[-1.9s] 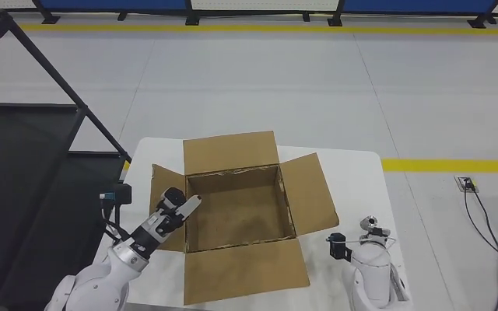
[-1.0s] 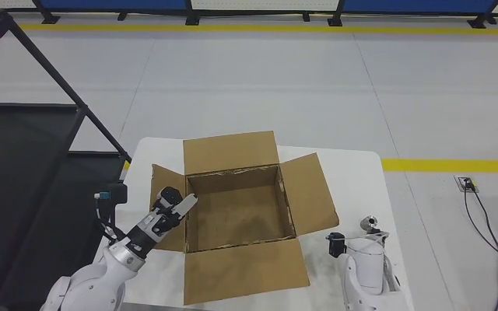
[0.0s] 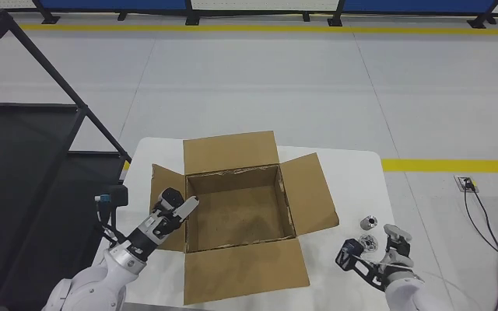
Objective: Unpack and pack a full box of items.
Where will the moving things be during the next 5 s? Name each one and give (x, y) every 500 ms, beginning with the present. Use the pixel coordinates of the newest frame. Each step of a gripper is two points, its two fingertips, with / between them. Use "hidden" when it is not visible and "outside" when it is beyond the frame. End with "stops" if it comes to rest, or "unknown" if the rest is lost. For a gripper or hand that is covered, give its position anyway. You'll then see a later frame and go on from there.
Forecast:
brown cardboard box: (238, 211) (238, 211) (238, 211) (238, 211) (239, 209) (239, 205) (238, 199) stops
round perforated metal part: (367, 244) (367, 244) (367, 244) (367, 244) (367, 244) (367, 244) (367, 244) (367, 244) (367, 244) (367, 244) (333, 230)
clear tape strip: hidden hidden (144, 224) (144, 224) (145, 221) (147, 216) (148, 207) stops
robot's left gripper: (176, 193)/(197, 200) (171, 205)/(197, 219) (142, 252)/(179, 277) (140, 261)/(180, 283) (163, 246)/(200, 264) (167, 232)/(204, 246) (165, 226)/(201, 238) (141, 231)/(179, 242) (130, 232)/(162, 248) stops
robot's right gripper: (372, 267)/(397, 224) (353, 259)/(391, 221) (342, 241)/(387, 208) (341, 241)/(387, 209) (343, 243)/(388, 209) (348, 248)/(395, 216) (345, 252)/(389, 218) (354, 265)/(393, 231) (353, 250)/(387, 233) (352, 248)/(378, 237) (355, 224)/(370, 214)

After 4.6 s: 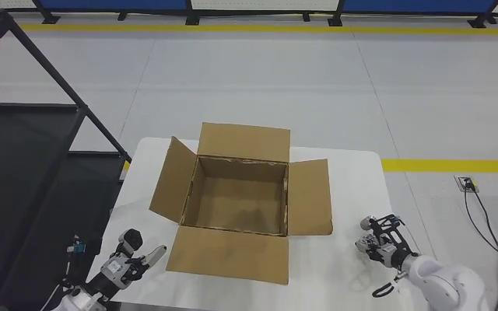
round perforated metal part: (367, 244) (324, 227) (281, 209) (237, 192) (240, 199) stops
small metal cylinder: (369, 223) (369, 223) (369, 223) (369, 223) (369, 223) (369, 223) (369, 223) (369, 223) (369, 223) (369, 223) (355, 195)
robot's left gripper: (135, 232)/(166, 249) (134, 231)/(165, 247) (142, 232)/(170, 252) (133, 235)/(160, 255) (135, 234)/(162, 255) (140, 231)/(168, 252) (150, 226)/(178, 248) (160, 225)/(189, 248) (167, 225)/(198, 249) (164, 227)/(195, 250) (163, 227)/(193, 250)
robot's right gripper: (355, 244)/(375, 236) (342, 215)/(358, 203) (237, 185)/(249, 171) (230, 196)/(242, 185) (226, 208)/(247, 187) (211, 209)/(236, 176) (243, 214)/(281, 173) (381, 210)/(425, 206) (361, 226)/(394, 218) (360, 220)/(373, 217) (344, 193)/(353, 188)

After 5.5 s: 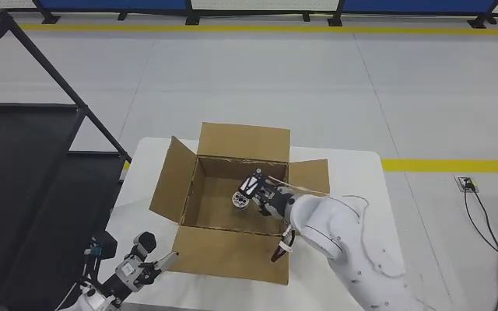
small metal cylinder: (251, 193) (254, 201) hidden hidden hidden (256, 207) (256, 207) (256, 207) hidden hidden hidden
robot's left gripper: (149, 234)/(178, 255) (147, 235)/(177, 256) (148, 234)/(178, 255) (149, 233)/(178, 253) (124, 219)/(149, 218) (134, 200)/(166, 200) (171, 196)/(207, 206) (188, 197)/(225, 209) (189, 200)/(224, 210) (191, 202)/(226, 209) (192, 200)/(227, 207)
robot's right gripper: (255, 195)/(261, 188) (252, 205)/(256, 199) (249, 210)/(259, 196) (240, 210)/(252, 192) (240, 228)/(275, 185) (262, 213)/(304, 180) (327, 202)/(354, 196) (300, 211)/(310, 191) (247, 194)/(263, 182) (238, 196)/(259, 183) (237, 193)/(260, 178)

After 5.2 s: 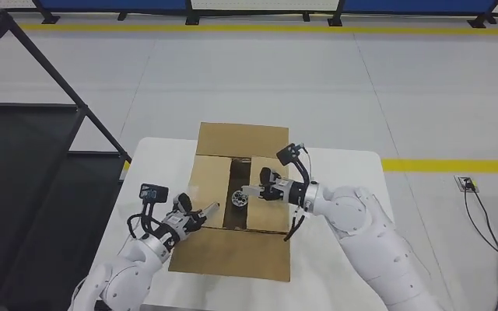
robot's left gripper: (185, 198)/(220, 205) (131, 215)/(165, 227) (140, 224)/(173, 233) (162, 248)/(181, 260) (175, 253)/(191, 268) (175, 253)/(191, 268) (183, 259)/(195, 279) (181, 234)/(187, 250) (194, 214)/(214, 223) (198, 213)/(220, 222) (203, 210)/(226, 218)
robot's right gripper: (242, 190)/(263, 174) (248, 193)/(269, 172) (263, 141)/(288, 139) (280, 130)/(300, 140) (276, 136)/(295, 147) (271, 138)/(287, 150) (268, 137)/(284, 150) (272, 130)/(284, 141) (267, 138)/(280, 157) (266, 138)/(277, 167) (264, 146)/(272, 182)

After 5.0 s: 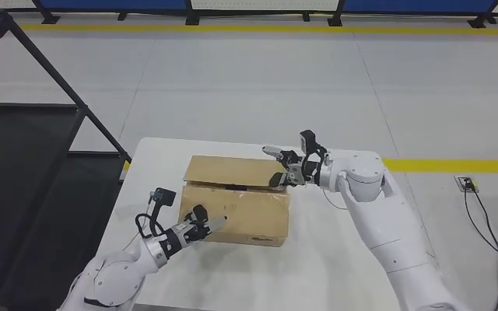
clear tape strip: (146, 208) (146, 208) (146, 208) (146, 208) (146, 208) (150, 205) (153, 198) (154, 189) (154, 180) (158, 173) (170, 169)
robot's left gripper: (203, 210)/(226, 218) (196, 204)/(217, 208) (153, 207)/(159, 201) (156, 213)/(149, 195) (159, 216)/(148, 191) (172, 210)/(159, 183) (154, 188)/(133, 166) (143, 174)/(117, 154) (135, 168)/(110, 150) (142, 156)/(121, 140) (160, 151)/(153, 139)
robot's right gripper: (264, 146)/(272, 182) (262, 164)/(272, 192) (264, 164)/(272, 189) (261, 165)/(270, 191) (262, 166)/(271, 191) (262, 165)/(270, 190) (265, 166)/(272, 191) (268, 167)/(274, 193) (269, 167)/(275, 193) (270, 167)/(276, 193) (272, 169)/(277, 195)

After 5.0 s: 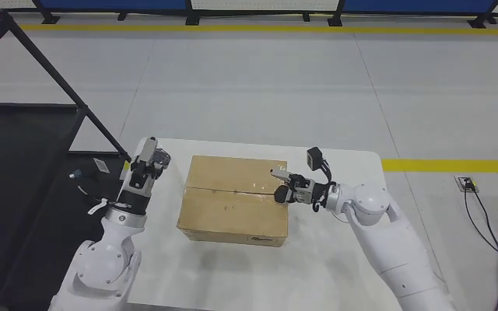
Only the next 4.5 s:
clear tape strip: (170, 169) (183, 166) (199, 166) (214, 170) (225, 180) (232, 186) (234, 188) stops
robot's left gripper: (160, 151)/(153, 139) (190, 154)/(197, 145) (215, 157)/(235, 151) (236, 163)/(264, 163) (252, 171)/(283, 175) (262, 177)/(296, 185) (270, 178)/(304, 186) (278, 184)/(314, 195) (233, 152)/(255, 157) (129, 170)/(122, 158)
robot's right gripper: (272, 169)/(277, 195) (287, 169)/(286, 193) (308, 173)/(301, 196) (318, 176)/(307, 199) (321, 176)/(309, 199) (322, 176)/(310, 200) (324, 179)/(311, 202) (325, 179)/(312, 202) (335, 169)/(314, 187) (272, 158)/(278, 180)

